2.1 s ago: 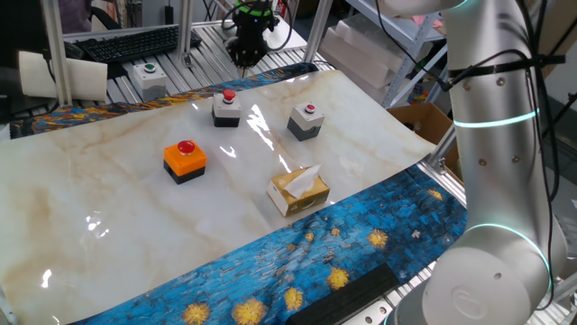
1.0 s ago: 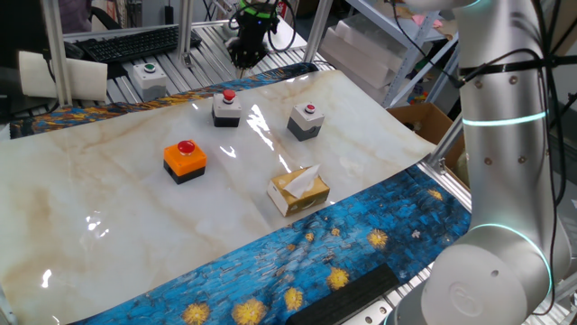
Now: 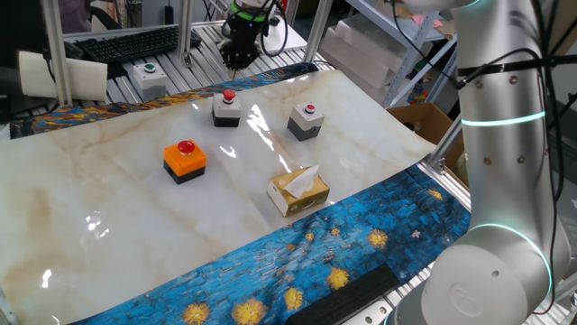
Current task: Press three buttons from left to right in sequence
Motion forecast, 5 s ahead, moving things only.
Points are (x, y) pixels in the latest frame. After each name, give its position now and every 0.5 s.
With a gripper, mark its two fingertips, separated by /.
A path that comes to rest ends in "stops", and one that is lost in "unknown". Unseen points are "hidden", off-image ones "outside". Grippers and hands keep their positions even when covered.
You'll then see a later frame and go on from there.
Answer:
gripper: (230, 78)/(230, 78) (229, 83)/(229, 83) (229, 84)/(229, 84) (228, 85)/(228, 85) (227, 89)/(227, 89) (226, 91)/(226, 91) (226, 84)/(226, 84) (229, 77)/(229, 77) (228, 78)/(228, 78) (225, 82)/(225, 82) (223, 91)/(223, 91)

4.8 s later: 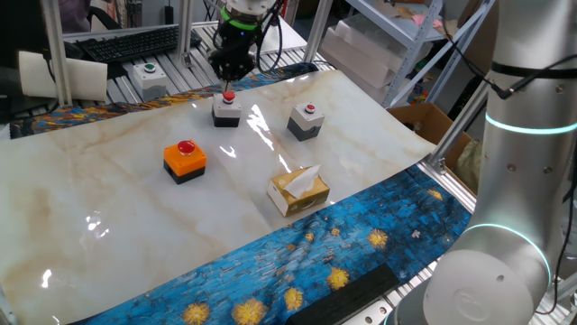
gripper: (223, 90)/(223, 90) (225, 99)/(225, 99) (224, 99)/(224, 99) (224, 99)/(224, 99) (224, 99)/(224, 99) (226, 100)/(226, 100) (224, 99)/(224, 99) (224, 99)/(224, 99) (219, 104)/(219, 104) (209, 108)/(209, 108) (206, 122)/(206, 122)

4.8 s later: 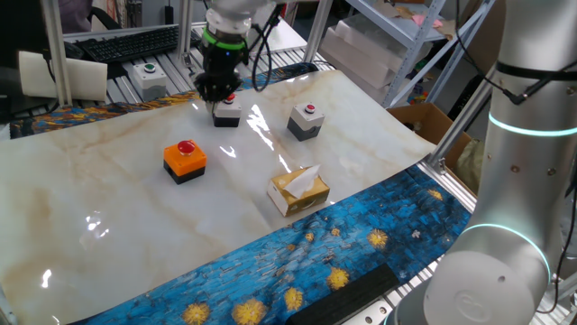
gripper: (209, 111)/(209, 111) (204, 124)/(204, 124) (196, 133)/(196, 133) (192, 138)/(192, 138) (189, 143)/(189, 143) (186, 147)/(186, 147) (184, 147)/(184, 147) stops

